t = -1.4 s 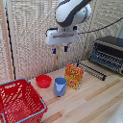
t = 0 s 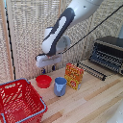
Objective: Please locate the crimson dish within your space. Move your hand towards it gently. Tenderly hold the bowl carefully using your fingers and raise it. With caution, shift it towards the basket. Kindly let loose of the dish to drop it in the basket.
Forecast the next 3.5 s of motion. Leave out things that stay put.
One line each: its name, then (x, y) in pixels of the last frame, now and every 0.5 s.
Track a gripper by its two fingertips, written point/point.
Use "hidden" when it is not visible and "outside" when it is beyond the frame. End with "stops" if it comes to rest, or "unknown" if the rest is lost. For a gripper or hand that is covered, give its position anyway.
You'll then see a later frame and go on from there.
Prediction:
red plastic bowl: (44, 81) (44, 81) (44, 81) (43, 81) (44, 69) (41, 58) (31, 56) (19, 66)
gripper: (53, 69)/(44, 72) (51, 75)/(42, 77) (51, 78)/(45, 80) (49, 80)/(49, 80) (50, 68)/(49, 68) (49, 56)/(49, 56) (40, 53)/(39, 53) (27, 66)/(26, 66)

